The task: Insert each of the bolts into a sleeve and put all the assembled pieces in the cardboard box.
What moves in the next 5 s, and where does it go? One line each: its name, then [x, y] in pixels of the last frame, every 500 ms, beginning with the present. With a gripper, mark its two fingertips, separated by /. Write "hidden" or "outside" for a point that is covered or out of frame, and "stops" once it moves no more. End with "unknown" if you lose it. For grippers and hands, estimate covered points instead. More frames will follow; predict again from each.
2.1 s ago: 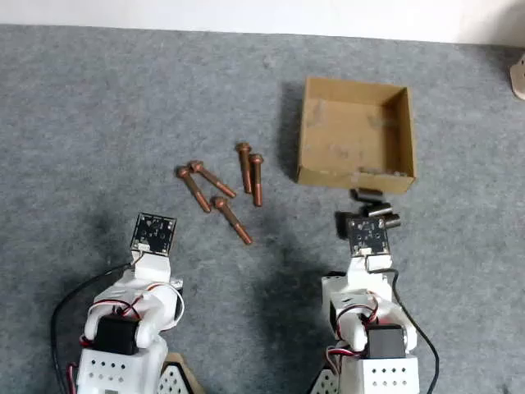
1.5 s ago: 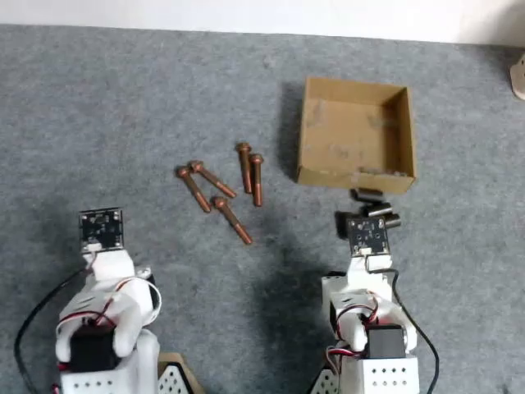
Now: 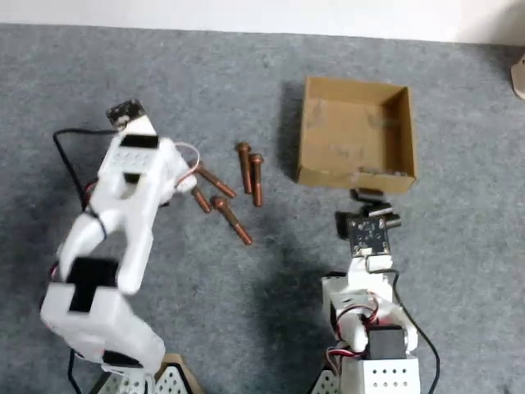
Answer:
copper bolt: [194, 189] [196, 187] [198, 185] [199, 184] [199, 184] [199, 184] [199, 184] [194, 190] [169, 198] [154, 227] [156, 228]
left gripper: [162, 197]/[185, 182] [170, 192]/[191, 179] [178, 186]/[197, 177] [186, 188]/[203, 182] [188, 193]/[206, 184] [190, 191]/[206, 182] [189, 187]/[203, 181] [189, 189]/[199, 185] [165, 193]/[174, 191] [149, 224]/[160, 224] [150, 227]/[162, 226]
right gripper: [356, 275]/[365, 275] [356, 275]/[365, 275] [356, 275]/[365, 275] [356, 275]/[365, 275] [356, 275]/[365, 275] [356, 275]/[365, 275] [356, 275]/[365, 275] [356, 275]/[365, 275] [348, 253]/[373, 258] [372, 246]/[395, 254] [369, 240]/[398, 241]

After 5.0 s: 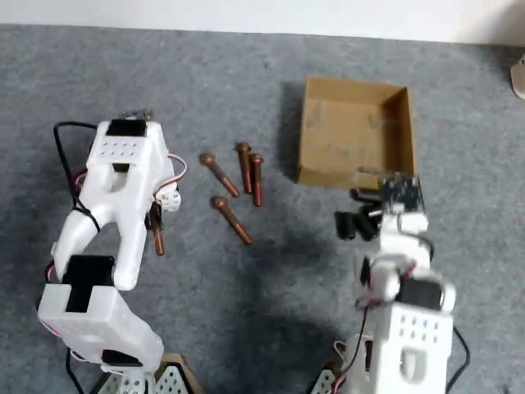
copper bolt: [156, 228] [157, 229] [157, 229] [157, 229] [157, 229] [162, 231] [167, 233] [172, 236] stops
black sleeve: [365, 227] hidden hidden hidden hidden hidden hidden [326, 236] [326, 236] hidden [320, 236]
black sleeve: [345, 225] hidden hidden hidden [345, 225] [336, 231] [326, 236] [317, 242] stops
left gripper: [150, 227]/[162, 226] [151, 228]/[163, 226] [151, 228]/[163, 227] [151, 228]/[163, 227] [151, 228]/[163, 227] [156, 228]/[168, 227] [161, 228]/[173, 227] [166, 228]/[178, 227] [166, 228]/[178, 227] [166, 228]/[178, 227] [169, 224]/[181, 224]
right gripper: [369, 240]/[398, 241] [354, 231]/[383, 227] [348, 229]/[375, 222] [348, 230]/[372, 223] [348, 232]/[370, 223] [342, 236]/[366, 225] [336, 240]/[363, 226] [330, 244]/[359, 227] [333, 236]/[360, 219] [323, 242]/[345, 227] [315, 240]/[331, 229]

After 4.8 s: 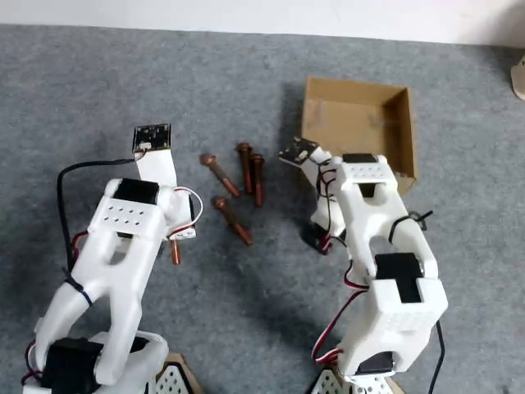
copper bolt: [172, 236] hidden hidden [240, 149] [246, 156] [255, 168] [265, 180] [266, 188] [265, 195] [264, 202] [256, 199]
black sleeve: [323, 236] [315, 236] [306, 235] [311, 218] [309, 214] [302, 218] [295, 222] [293, 228] [292, 234] [291, 239] [282, 236]
black sleeve: [315, 241] hidden hidden [308, 250] hidden hidden hidden hidden hidden hidden hidden
left gripper: [166, 228]/[178, 227] [174, 218]/[187, 218] [182, 207]/[195, 209] [225, 168]/[237, 170] [247, 159]/[261, 161] [257, 171]/[273, 172] [266, 182]/[284, 182] [267, 190]/[285, 190] [267, 197]/[283, 197] [267, 205]/[282, 204] [258, 198]/[272, 197]
right gripper: [319, 242]/[335, 231] [310, 237]/[325, 227] [300, 231]/[316, 224] [301, 210]/[318, 204] [298, 204]/[314, 198] [292, 209]/[306, 202] [285, 213]/[298, 206] [284, 218]/[297, 213] [283, 225]/[297, 220] [283, 231]/[297, 228] [274, 225]/[288, 222]

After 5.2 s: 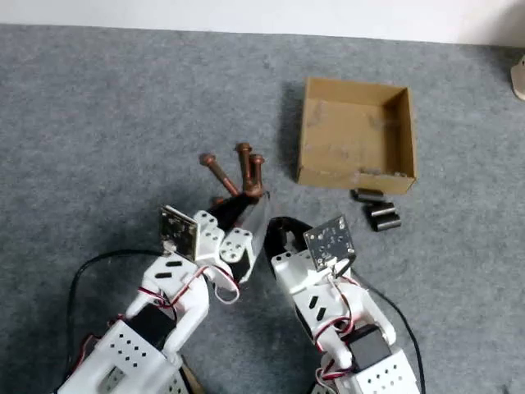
copper bolt: [253, 196] [244, 182] [247, 177] [250, 172] [254, 179] [258, 189] [257, 190] [259, 200] [289, 208] [302, 209] [315, 187]
black sleeve: [278, 233] [274, 209] [276, 209] [278, 210] [280, 211] [280, 212] [276, 213] [275, 214] [290, 209] [302, 211] [313, 204]
left gripper: [253, 195]/[267, 193] [245, 182]/[260, 181] [247, 176]/[265, 174] [248, 170]/[269, 168] [251, 177]/[273, 175] [254, 187]/[276, 187] [253, 188]/[273, 187] [254, 192]/[278, 193] [235, 179]/[289, 199] [187, 184]/[224, 185] [181, 190]/[217, 190]
right gripper: [270, 222]/[284, 218] [263, 201]/[276, 193] [265, 202]/[278, 194] [267, 203]/[280, 194] [269, 203]/[283, 195] [270, 203]/[286, 196] [267, 205]/[283, 199] [267, 207]/[283, 200] [279, 199]/[294, 192] [288, 202]/[306, 194] [305, 182]/[322, 175]

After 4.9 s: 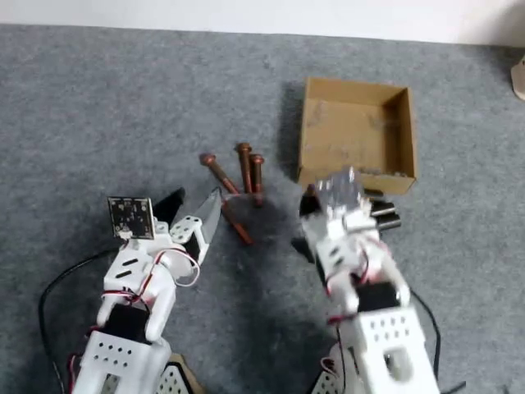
copper bolt: [313, 202] [323, 127] [317, 144] [314, 148] stops
black sleeve: [313, 204] hidden [316, 150] [314, 152] stops
left gripper: [183, 189]/[219, 189] [174, 196]/[209, 193] [174, 196]/[209, 193] [174, 197]/[209, 193] [174, 197]/[209, 193] [174, 197]/[209, 193] [174, 197]/[209, 193] [174, 197]/[209, 193] [174, 204]/[209, 199] [175, 209]/[209, 201] [190, 215]/[221, 209]
right gripper: [303, 197]/[320, 190] [314, 121]/[332, 117] [315, 139]/[335, 136] [317, 168]/[340, 159] [319, 199]/[346, 182] [312, 241]/[338, 221] [304, 256]/[327, 237] [301, 256]/[319, 240] stops

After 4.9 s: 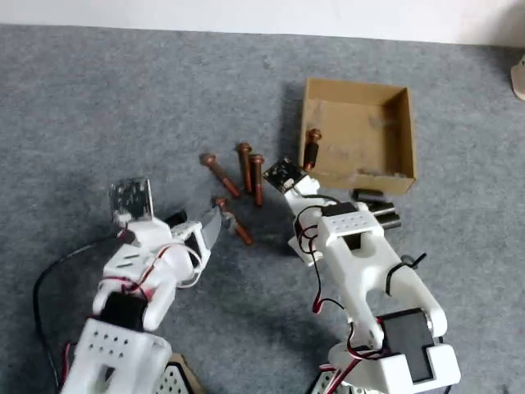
copper bolt: [232, 220] [232, 220] [232, 220] [231, 222] [228, 222] [224, 213] [220, 196] [245, 171] [248, 160] [258, 158] [262, 158]
left gripper: [185, 212]/[217, 206] [210, 229]/[238, 221] [218, 225]/[244, 212] [215, 225]/[234, 213] [220, 222]/[231, 213] [213, 210]/[224, 203] [211, 184]/[223, 181] [235, 144]/[249, 143] [236, 133]/[250, 132] [241, 131]/[256, 130] [242, 131]/[257, 129]
right gripper: [304, 253]/[316, 240] [304, 253]/[316, 240] [304, 253]/[316, 240] [304, 253]/[316, 240] [304, 253]/[316, 240] [302, 253]/[315, 241] [297, 246]/[311, 236] [289, 213]/[306, 206] [292, 199]/[309, 193] [284, 205]/[301, 198] [283, 204]/[300, 196]

